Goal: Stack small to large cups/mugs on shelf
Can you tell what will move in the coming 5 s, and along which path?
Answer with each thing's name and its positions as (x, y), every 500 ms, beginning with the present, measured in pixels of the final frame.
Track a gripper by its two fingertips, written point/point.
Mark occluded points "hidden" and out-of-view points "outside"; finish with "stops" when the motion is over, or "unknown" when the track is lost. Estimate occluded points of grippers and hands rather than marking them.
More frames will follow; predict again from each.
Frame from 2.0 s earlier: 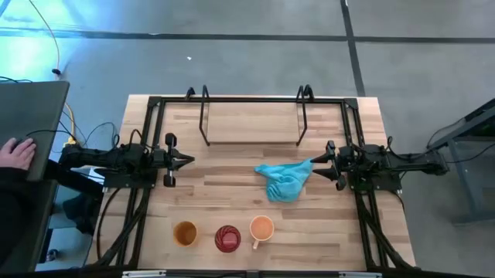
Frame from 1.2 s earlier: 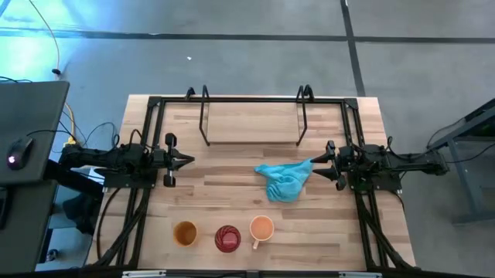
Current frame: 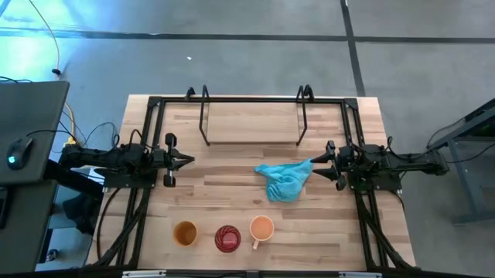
robot's left gripper: (195, 159)/(195, 160) (191, 160)/(190, 161) (183, 155)/(182, 155) (185, 151)/(184, 152) stops
robot's right gripper: (313, 171)/(310, 162) (313, 171)/(310, 162) (313, 170)/(311, 162) (324, 154)/(318, 150) (321, 148)/(317, 144) (316, 152)/(314, 147) (316, 152)/(314, 148) (316, 152)/(313, 148) (318, 150)/(315, 146) stops

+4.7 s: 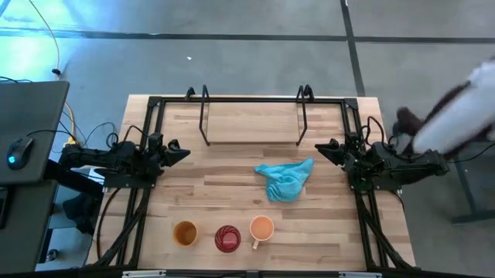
robot's left gripper: (190, 152)/(190, 153) (183, 154)/(183, 154) (184, 153)/(184, 153) (185, 152)/(185, 152) (185, 151)/(184, 151) (192, 158)/(192, 159) (193, 160)/(193, 160) (192, 159)/(191, 160) (189, 162)/(189, 162) (193, 165)/(192, 165) (194, 167)/(194, 168)
robot's right gripper: (318, 149)/(315, 146) (316, 151)/(313, 147) (316, 150)/(314, 147) (316, 148)/(314, 145) (316, 149)/(314, 145) (314, 163)/(310, 160) (302, 176)/(300, 168) (287, 171)/(287, 162) (281, 177)/(282, 169) (277, 212)/(278, 205) (267, 215)/(272, 210)

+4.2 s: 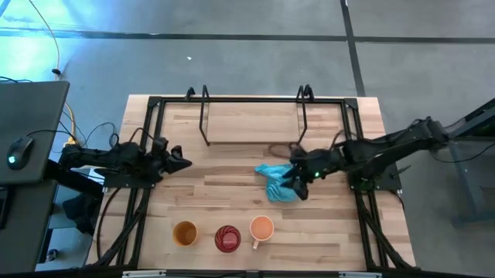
robot's right gripper: (281, 188)/(282, 180) (273, 213)/(275, 206) (262, 220)/(266, 215) (269, 219)/(273, 214) (268, 220)/(272, 215) (268, 220)/(272, 215) (269, 221)/(272, 215) (270, 224)/(273, 217) (267, 227)/(270, 221) (268, 226)/(270, 222) (267, 223)/(268, 222)

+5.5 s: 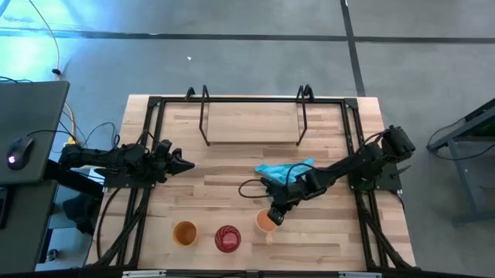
peach mug with handle: (267, 223) (268, 210) (268, 208) (268, 210) (267, 212) (265, 213) stops
robot's right gripper: (269, 213)/(270, 212) (271, 200)/(272, 198) (270, 196)/(271, 195) (268, 199)/(269, 197) (269, 203)/(269, 201) (265, 205)/(266, 199) (265, 204)/(266, 198) (261, 204)/(262, 197) stops

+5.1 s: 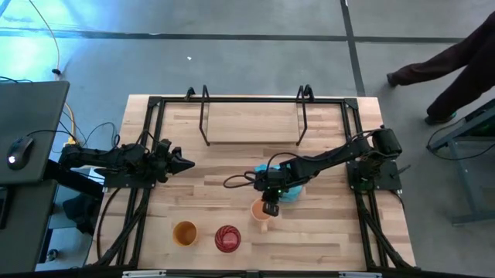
peach mug with handle: (261, 212) (262, 203) (267, 185) (269, 163) (272, 142) (277, 127) (278, 117) (278, 114) (280, 117) stops
robot's right gripper: (262, 200)/(262, 200) (264, 198)/(264, 198) (267, 178)/(267, 178) (270, 149)/(270, 149) (273, 129)/(273, 129) (278, 115)/(278, 115) (280, 105)/(280, 105) stops

